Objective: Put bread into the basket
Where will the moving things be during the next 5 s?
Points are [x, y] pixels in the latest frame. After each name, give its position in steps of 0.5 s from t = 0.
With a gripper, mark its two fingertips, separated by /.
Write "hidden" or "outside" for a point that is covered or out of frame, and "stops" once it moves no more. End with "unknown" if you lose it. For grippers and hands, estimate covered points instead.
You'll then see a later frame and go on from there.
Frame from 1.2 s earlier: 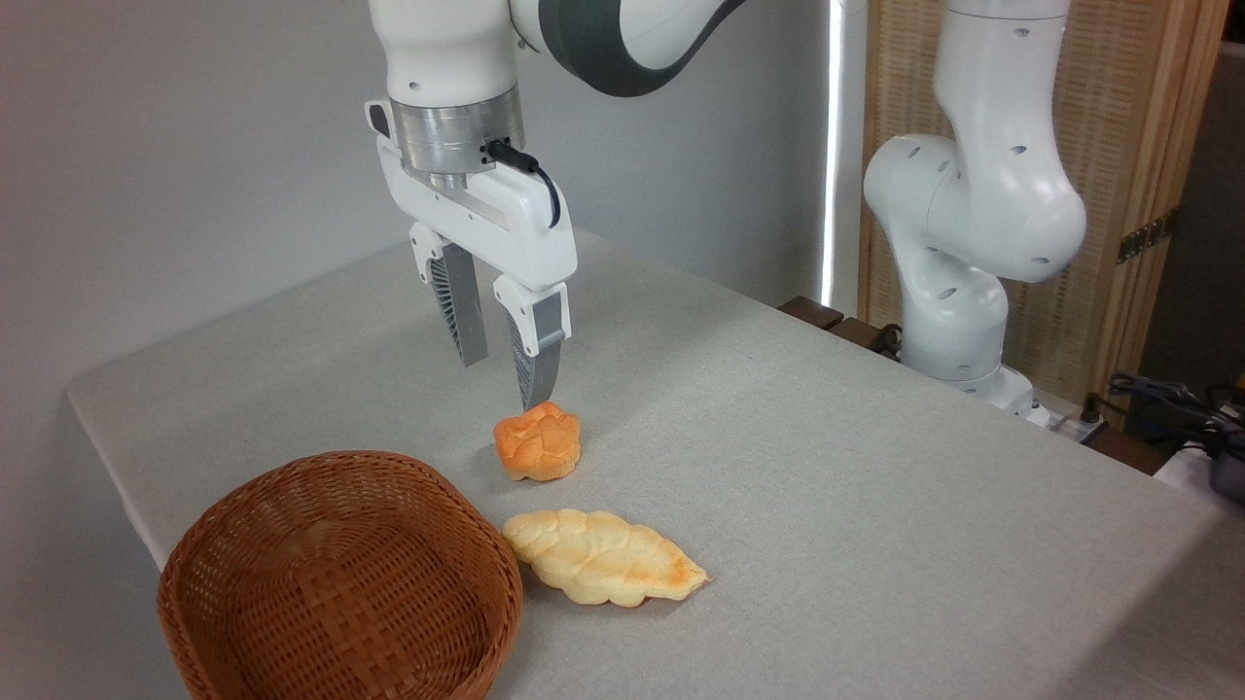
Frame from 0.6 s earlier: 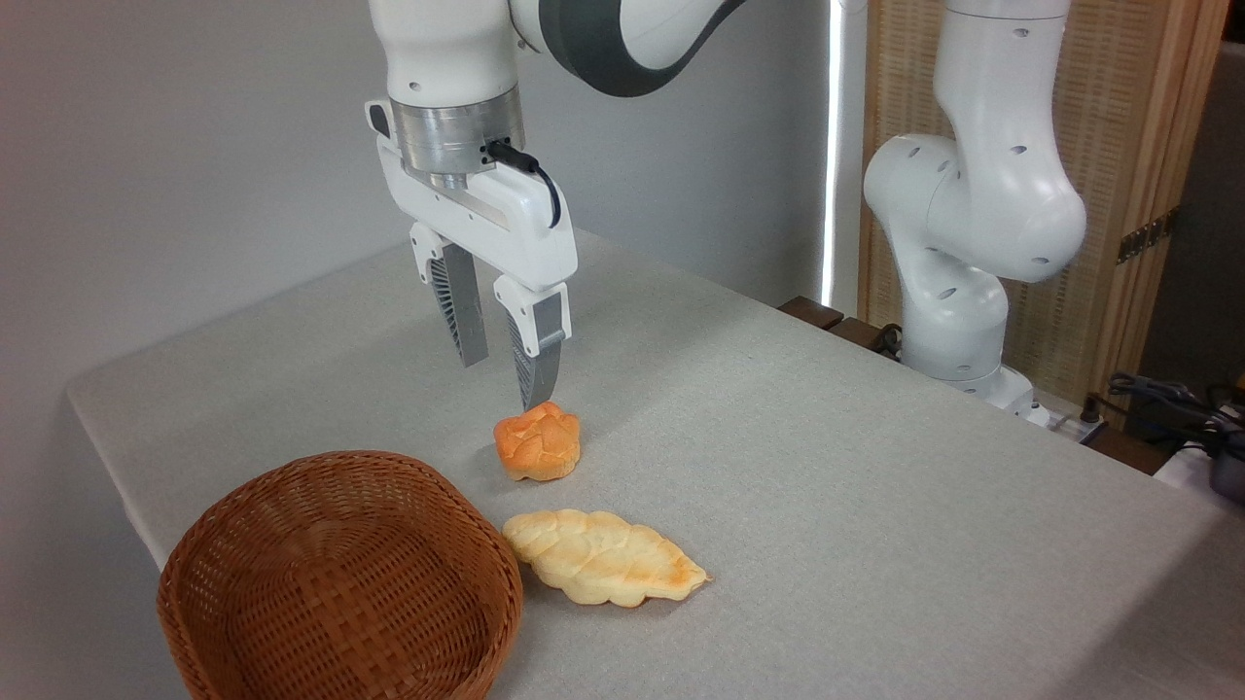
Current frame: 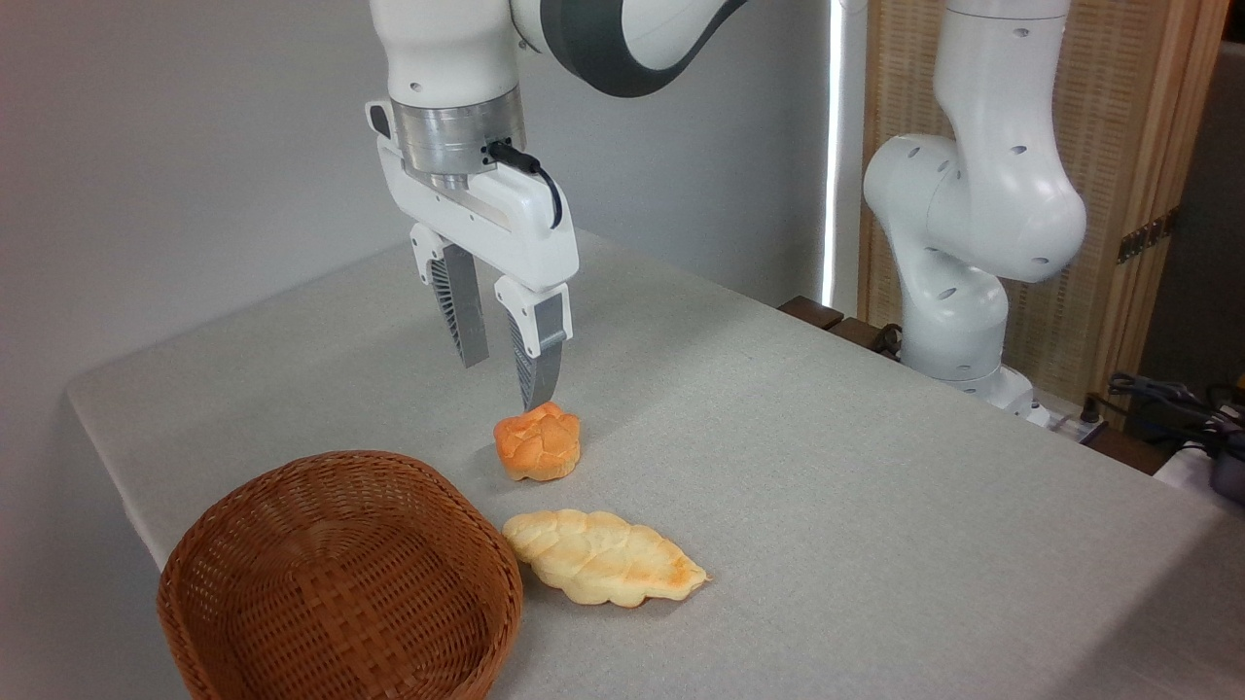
robot gripper: [477, 362]/[537, 406] [477, 362]/[537, 407] [477, 362]/[537, 408] [476, 362]/[537, 408] [471, 359]/[533, 405] [469, 354]/[529, 399] [481, 365]/[534, 408] [502, 387]/[547, 428] [519, 418]/[560, 463] [526, 428]/[557, 462] [532, 438]/[553, 461]

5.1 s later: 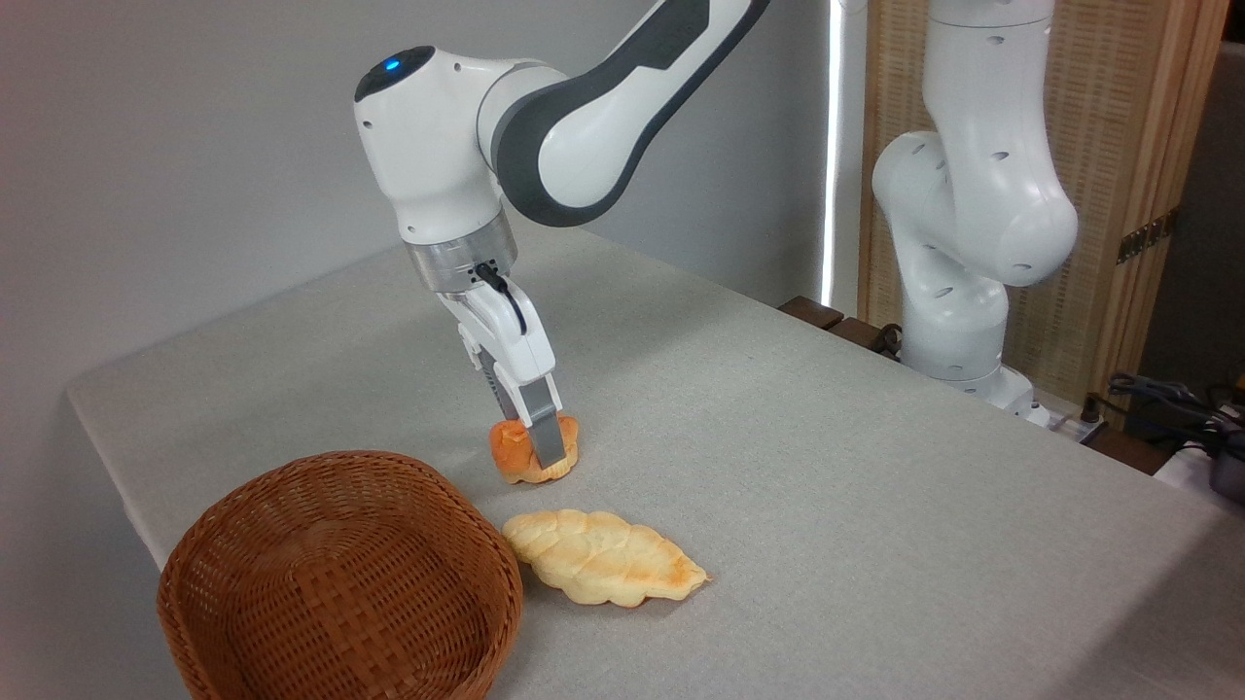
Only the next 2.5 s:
round orange bread roll: [535, 445] [502, 418] [420, 439] [375, 485] [379, 535] [379, 535]
robot gripper: [533, 439]/[552, 461] [502, 410]/[521, 432] [417, 431]/[440, 456] [360, 437]/[393, 474] [367, 421]/[416, 472] [393, 410]/[447, 459]

